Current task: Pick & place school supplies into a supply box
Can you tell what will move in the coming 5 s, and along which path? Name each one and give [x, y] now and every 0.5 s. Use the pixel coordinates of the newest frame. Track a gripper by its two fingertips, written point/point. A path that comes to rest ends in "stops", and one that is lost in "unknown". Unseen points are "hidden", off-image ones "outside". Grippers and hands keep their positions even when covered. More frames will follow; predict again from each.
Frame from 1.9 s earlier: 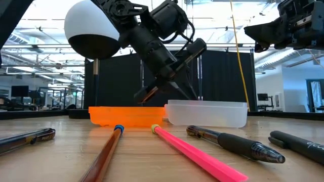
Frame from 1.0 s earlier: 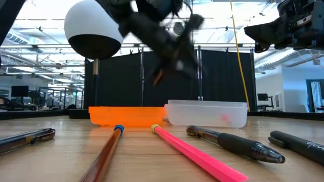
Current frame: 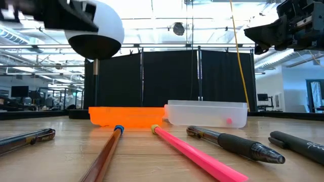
black Sharpie pen: [300, 145] [300, 145] [300, 145] [300, 145] [300, 145] [300, 145] [300, 145] [312, 147] hidden hidden hidden
robot's left gripper: [98, 28]/[98, 28] [78, 32]/[78, 32] [87, 48]/[87, 48] [89, 43]/[88, 42] [90, 38]/[89, 38] [89, 34]/[89, 34] [89, 31]/[88, 31] [89, 32]/[89, 32] [89, 37]/[89, 37] stops
robot's right gripper: [244, 35]/[244, 35] [245, 46]/[245, 46] [237, 45]/[237, 45] [211, 1]/[211, 1] outside [304, 65]/[307, 67] [302, 91]/outside [286, 155]/[317, 160] outside outside [316, 151]/outside

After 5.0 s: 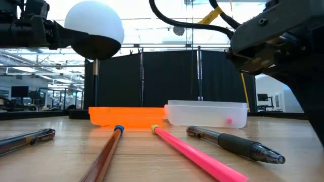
robot's right gripper: [316, 151]/outside [260, 55]/[278, 63] outside outside outside outside outside outside outside outside outside

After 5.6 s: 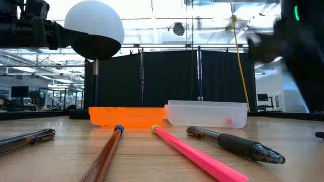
pink-tipped pen: [229, 121] [229, 121] [229, 121] [229, 121] [229, 121] [229, 121] [229, 121] [229, 121] [229, 121] [236, 122] [237, 122]
black Sharpie pen: [320, 135] [320, 135] [320, 135] [320, 135] [320, 135] [292, 120] [246, 95] [199, 69] [194, 92] hidden hidden
robot's right gripper: [320, 111]/[320, 111] outside outside outside outside outside outside [200, 52]/[201, 53] [182, 94]/[183, 95] [189, 106]/[191, 107] [180, 95]/[188, 101]

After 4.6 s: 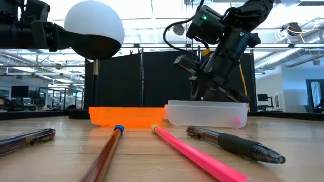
robot's left gripper: [90, 38]/[89, 38] [90, 38]/[89, 38] [89, 39]/[89, 38] [89, 50]/[88, 50] [88, 67]/[88, 66] [87, 58]/[87, 57] [95, 41]/[95, 41] [84, 60]/[84, 60] [55, 45]/[55, 45] [1, 108]/[5, 108] outside/[26, 113]
robot's right gripper: [188, 106]/[191, 107] [177, 83]/[184, 89] [196, 45]/[197, 46] [211, 31]/[211, 31] [227, 38]/[227, 38] [235, 50]/[235, 50] [236, 52]/[236, 52] [237, 55]/[237, 55] [257, 29]/[257, 29] [265, 27]/[265, 27] [265, 27]/[265, 27]

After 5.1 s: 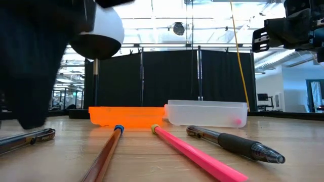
black Pilot pen: [26, 140] [38, 140] [62, 134] [128, 101] [182, 74] hidden hidden hidden hidden hidden hidden
robot's left gripper: outside/[32, 122] outside/[9, 178] [50, 137]/[56, 138] [165, 46]/[169, 44] [180, 79]/[182, 78] [188, 111]/[190, 111] [186, 113]/[197, 112] [188, 41]/[199, 34] outside [106, 3]/[106, 3] [88, 18]/[88, 18]

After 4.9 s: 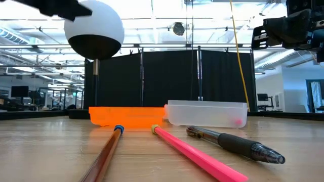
black gel pen with rubber grip: [235, 145] [235, 145] [235, 145] [235, 145] [235, 145] [249, 143] [266, 142] [255, 120] [226, 86] [196, 52] [184, 53]
robot's left gripper: [93, 11]/[92, 11] [84, 40]/[84, 40] [85, 43]/[85, 43] [86, 31]/[86, 30] [86, 35]/[85, 35] [85, 41]/[84, 41] [85, 42]/[84, 42] [83, 54]/[81, 54] stops
robot's right gripper: [264, 26]/[264, 26] [248, 39]/[248, 39] outside outside [199, 49]/[205, 55] [206, 114]/[219, 117] [209, 142]/[222, 142] [300, 153]/[304, 146] [310, 165]/[311, 163] [211, 46]/[213, 48] [185, 77]/[187, 78]

